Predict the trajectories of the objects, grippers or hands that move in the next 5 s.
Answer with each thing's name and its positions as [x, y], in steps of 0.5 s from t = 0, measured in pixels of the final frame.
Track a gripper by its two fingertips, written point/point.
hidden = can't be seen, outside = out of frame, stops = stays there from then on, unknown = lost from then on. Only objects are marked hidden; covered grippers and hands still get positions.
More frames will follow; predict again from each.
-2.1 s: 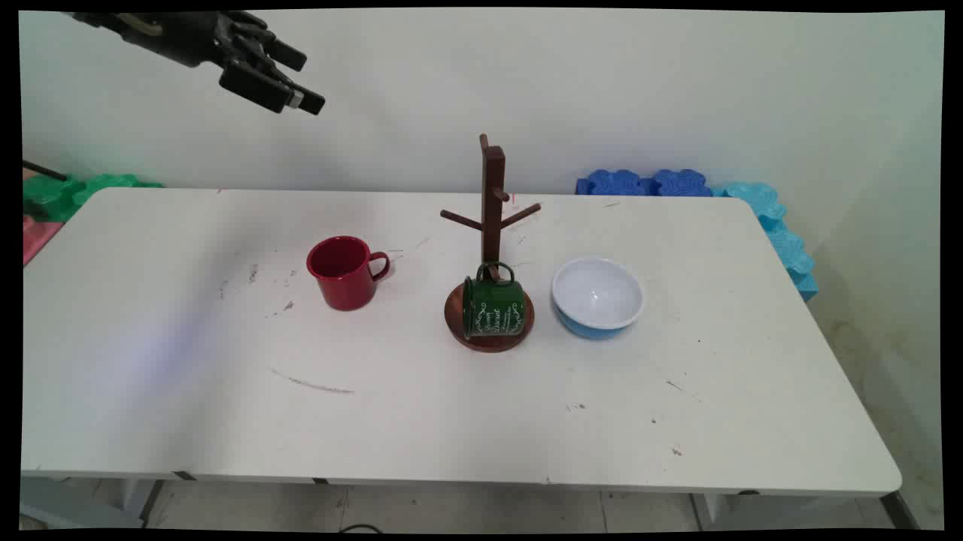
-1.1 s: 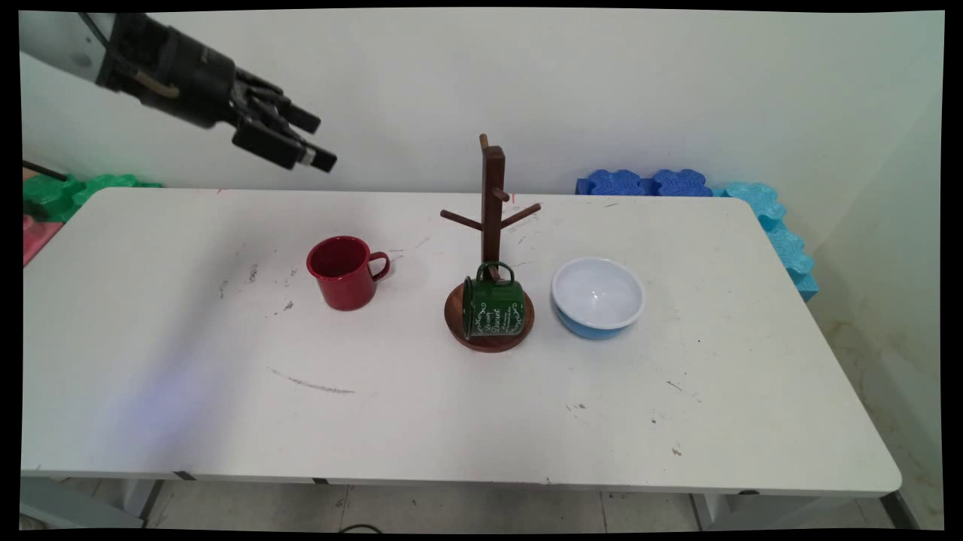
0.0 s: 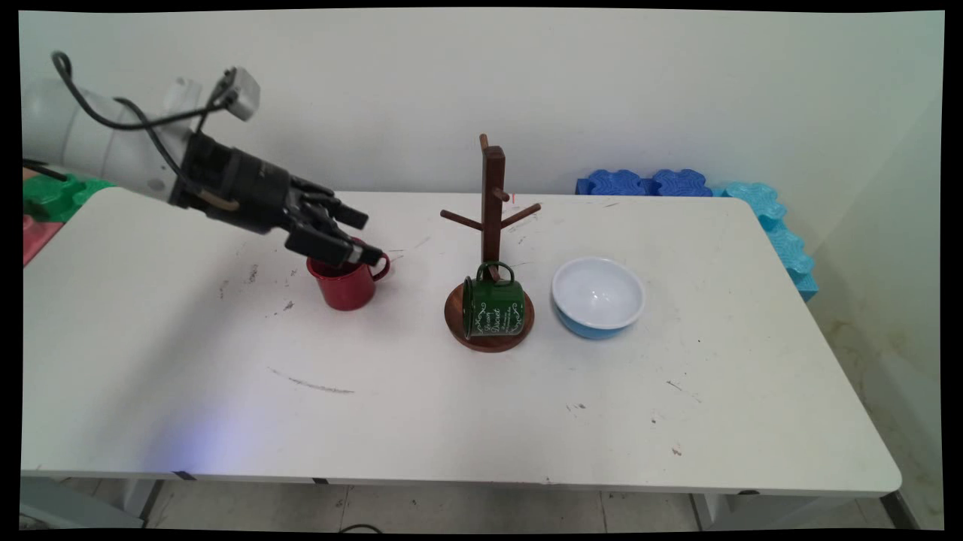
black robot gripper: [379, 258]/[366, 221] [410, 290]/[396, 256] [443, 311]/[425, 279] [471, 325]/[451, 295] [490, 334]/[471, 301] [505, 337]/[486, 304] [517, 336]/[500, 308] [515, 325]/[509, 316] stops

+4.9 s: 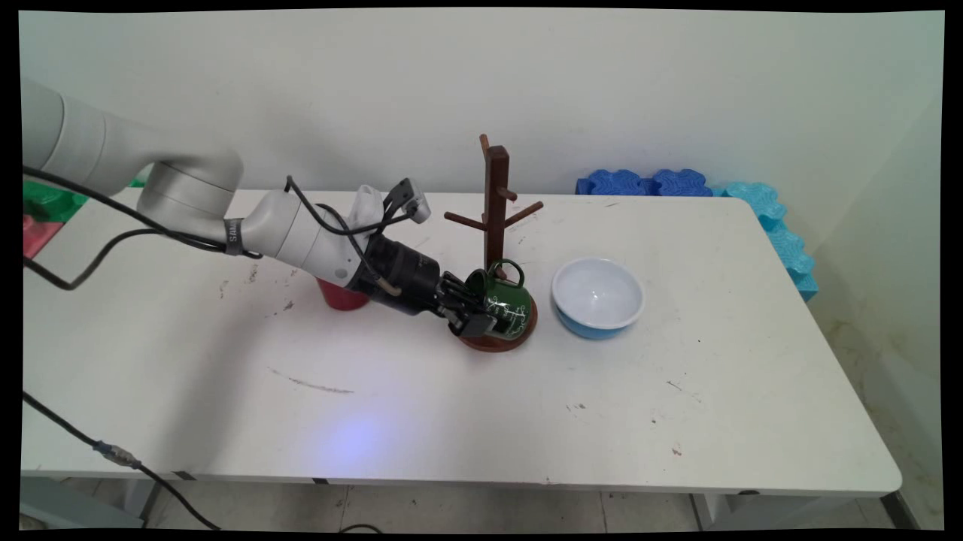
green mug: [500, 302] [501, 304] [501, 307] [488, 307] [473, 308] [441, 306] [401, 308] [359, 312] [334, 316] [331, 322] [336, 325]
black robot gripper: [509, 323]/[506, 314] [506, 327]/[505, 318] [499, 331]/[499, 321] [487, 334]/[487, 324] [471, 336]/[472, 326] [436, 335]/[439, 325] [393, 338]/[396, 327] [348, 341]/[352, 330] [321, 345]/[325, 334] [318, 351]/[322, 340] [324, 353]/[328, 343]

